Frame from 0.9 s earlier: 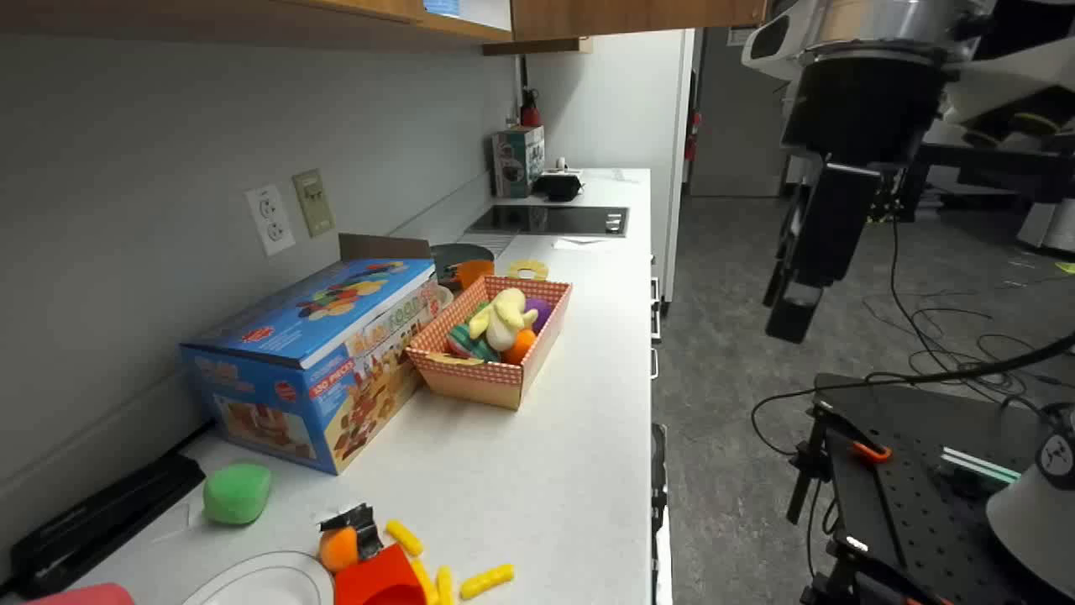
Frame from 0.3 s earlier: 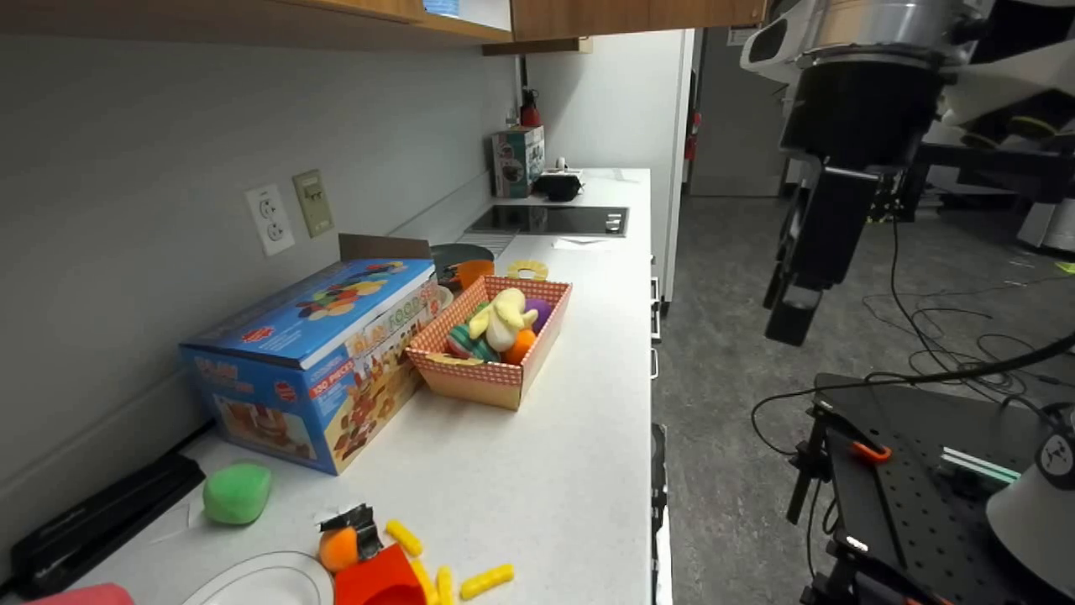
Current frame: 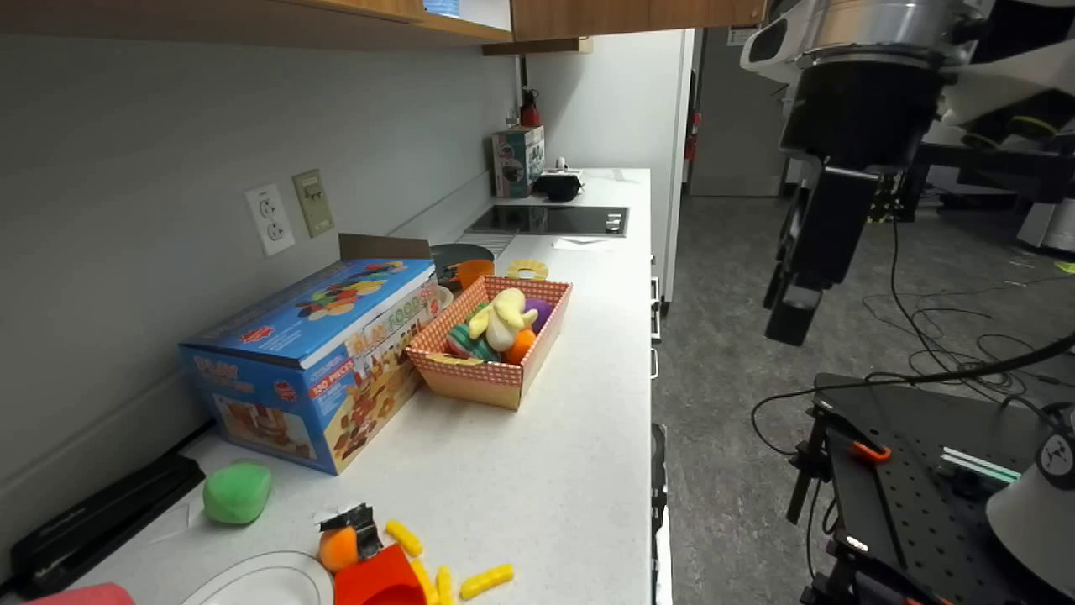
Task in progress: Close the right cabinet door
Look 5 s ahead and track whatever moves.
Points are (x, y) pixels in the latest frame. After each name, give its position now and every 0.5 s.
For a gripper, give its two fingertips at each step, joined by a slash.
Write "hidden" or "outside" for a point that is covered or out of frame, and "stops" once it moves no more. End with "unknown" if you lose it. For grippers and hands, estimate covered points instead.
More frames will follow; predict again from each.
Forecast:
black robot gripper: (783, 341)/(771, 308) (786, 330)/(774, 297) (840, 185)/(823, 161) (869, 54)/(855, 41) (848, 29)/(838, 17) outside outside outside outside outside outside

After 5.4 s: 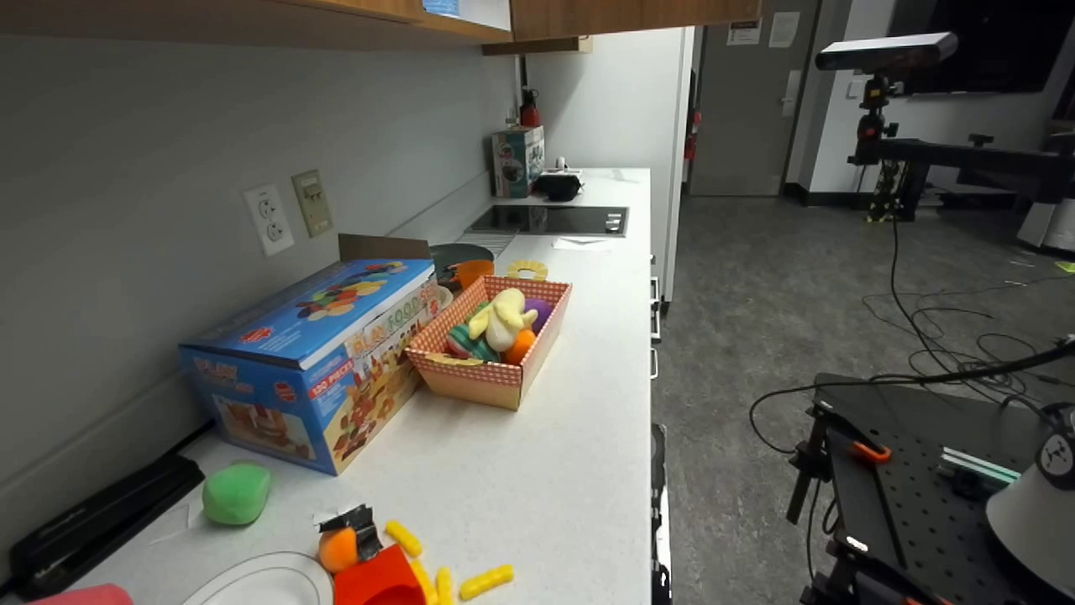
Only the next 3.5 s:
wooden cabinet door: (628, 15) (611, 15) (580, 15) (557, 15) (553, 15) (511, 16) (476, 17) (477, 17)

